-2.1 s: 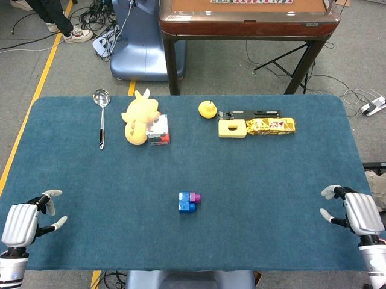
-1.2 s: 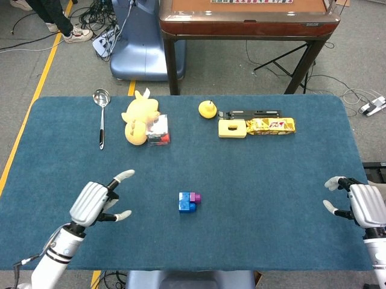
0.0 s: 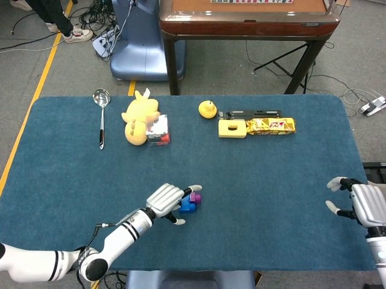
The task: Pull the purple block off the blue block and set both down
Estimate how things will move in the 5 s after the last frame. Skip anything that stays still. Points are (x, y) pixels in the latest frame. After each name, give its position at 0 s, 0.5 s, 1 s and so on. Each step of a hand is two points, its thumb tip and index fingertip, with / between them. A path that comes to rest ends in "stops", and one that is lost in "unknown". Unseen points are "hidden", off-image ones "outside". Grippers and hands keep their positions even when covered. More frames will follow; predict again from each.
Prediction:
blue block: (186, 203) (186, 203) (186, 203) (186, 203) (186, 202) (185, 201) (185, 201) (185, 201) (185, 201) (186, 191) (189, 176)
purple block: (195, 198) (195, 198) (195, 198) (195, 198) (195, 198) (195, 198) (194, 199) (194, 198) (194, 197) (196, 187) (198, 170)
left robot hand: (185, 222)/(201, 188) (189, 219)/(203, 187) (188, 216)/(200, 186) (185, 213)/(195, 187) (183, 212)/(192, 187) (181, 210)/(189, 188) (180, 212)/(187, 190) (181, 212)/(187, 191) (181, 211)/(186, 190) (184, 203)/(186, 180) (188, 188)/(188, 165)
right robot hand: (326, 202)/(327, 186) (325, 202)/(326, 187) (324, 203)/(326, 187) (323, 203)/(324, 188) (322, 204)/(323, 189) (321, 205)/(322, 190) (320, 204)/(321, 189) (318, 202)/(319, 187) (314, 198)/(315, 183) (295, 182)/(296, 166) (266, 165)/(265, 147)

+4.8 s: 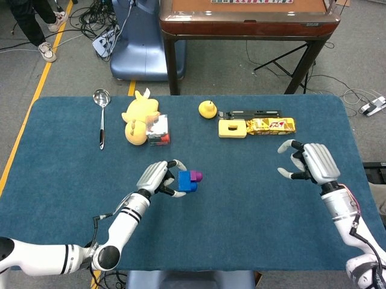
blue block: (186, 182) (192, 167) (193, 159) (191, 156) (193, 156) (195, 158) stops
purple block: (196, 176) (201, 161) (203, 152) (202, 149) (204, 149) (208, 151) (209, 152) (207, 149) (209, 151) stops
left robot hand: (185, 193)/(186, 170) (192, 179)/(191, 156) (195, 172)/(191, 148) (194, 168)/(189, 144) (197, 169)/(191, 143) (199, 171)/(195, 145) (200, 170)/(196, 145) (200, 168)/(195, 143) (201, 170)/(196, 144) stops
right robot hand: (278, 169)/(279, 152) (247, 158)/(245, 141) (224, 159)/(220, 141) (221, 157)/(218, 141) (218, 154)/(217, 140) (214, 156)/(213, 143) (212, 157)/(210, 143) (212, 158)/(210, 144) stops

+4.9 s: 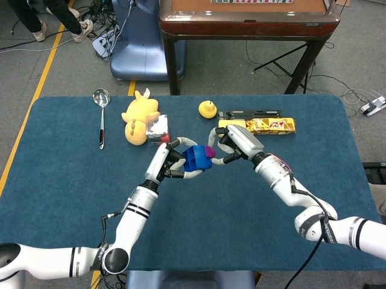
blue block: (197, 158) (197, 159) (194, 158) (188, 167) (188, 182) (189, 191) (189, 194) (189, 197) (192, 198) stops
purple block: (210, 152) (210, 153) (213, 157) (220, 165) (232, 172) (239, 176) (248, 176) (257, 175) (261, 175) stops
left robot hand: (202, 171)/(197, 145) (200, 171)/(196, 146) (197, 169)/(193, 145) (193, 177)/(189, 154) (192, 194)/(190, 171) (192, 202)/(193, 180) (190, 205)/(193, 180) (186, 206)/(189, 177) (164, 198)/(164, 161) (123, 194)/(120, 157) (74, 207)/(65, 170)
right robot hand: (211, 159)/(210, 146) (212, 161)/(212, 148) (214, 164)/(216, 151) (223, 170)/(225, 158) (235, 177)/(235, 165) (242, 180)/(241, 169) (245, 182)/(239, 164) (248, 184)/(238, 156) (263, 185)/(254, 154) (288, 191)/(282, 157) (319, 207)/(316, 172)

